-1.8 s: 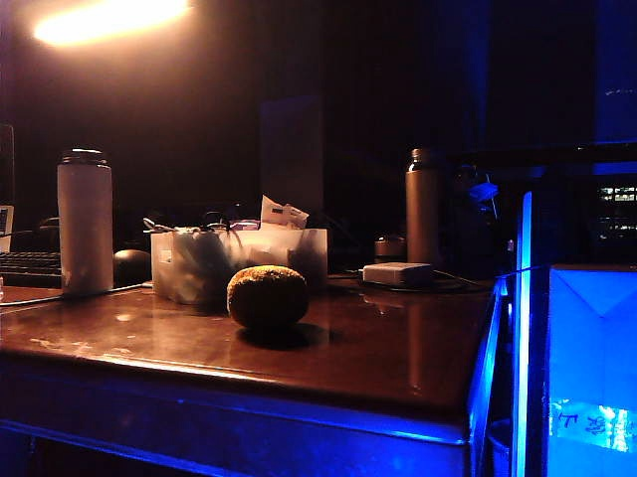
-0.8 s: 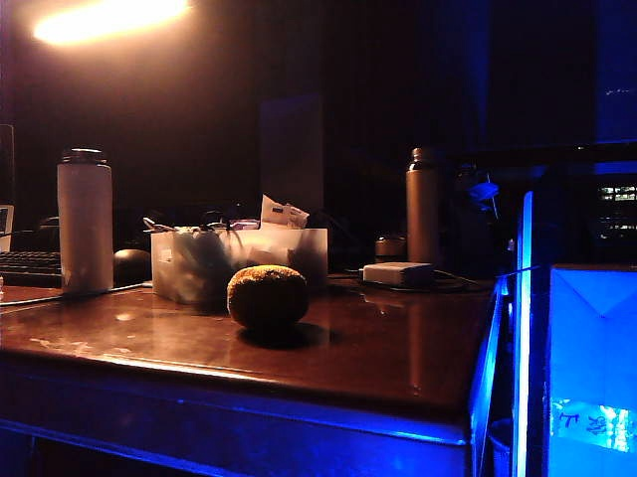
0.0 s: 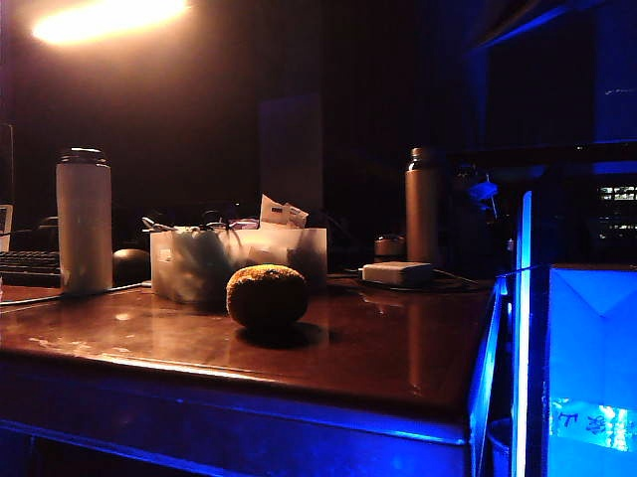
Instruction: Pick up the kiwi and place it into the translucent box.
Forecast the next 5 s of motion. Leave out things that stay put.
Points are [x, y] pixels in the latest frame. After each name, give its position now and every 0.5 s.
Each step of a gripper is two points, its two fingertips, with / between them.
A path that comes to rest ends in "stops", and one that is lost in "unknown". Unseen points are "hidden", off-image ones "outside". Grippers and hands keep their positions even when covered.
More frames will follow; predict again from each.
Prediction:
brown fuzzy kiwi: [268, 297] [268, 297] [268, 297] [267, 298] [267, 283] [259, 218] [243, 144] [244, 189] [242, 210] [237, 212] [235, 213]
robot's right gripper: [477, 44]/[478, 45] [318, 161]/[318, 161] [244, 260]/[268, 230] [248, 327]/[266, 289] [247, 330]/[259, 303] [240, 219]/[259, 193] [213, 161]/[238, 142] [205, 215]/[245, 188] [216, 178]/[249, 157] [243, 97]/[267, 85] outside

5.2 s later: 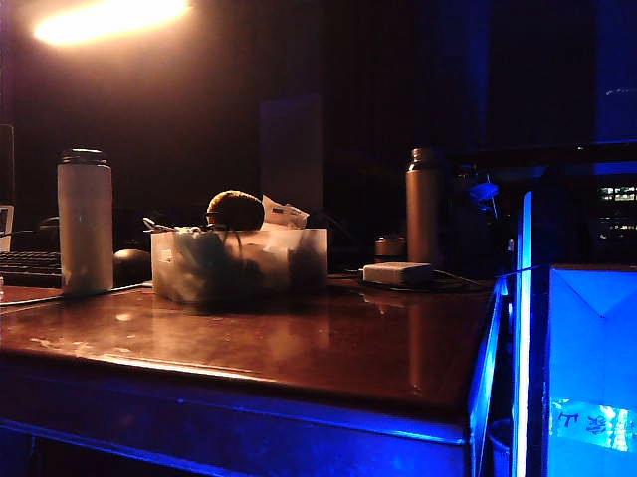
robot's right gripper: outside outside outside [503, 79]/[505, 79] [538, 215]/[541, 215] [545, 228]/[548, 227] [552, 206]/[555, 206] [600, 200]/[603, 200] outside outside outside

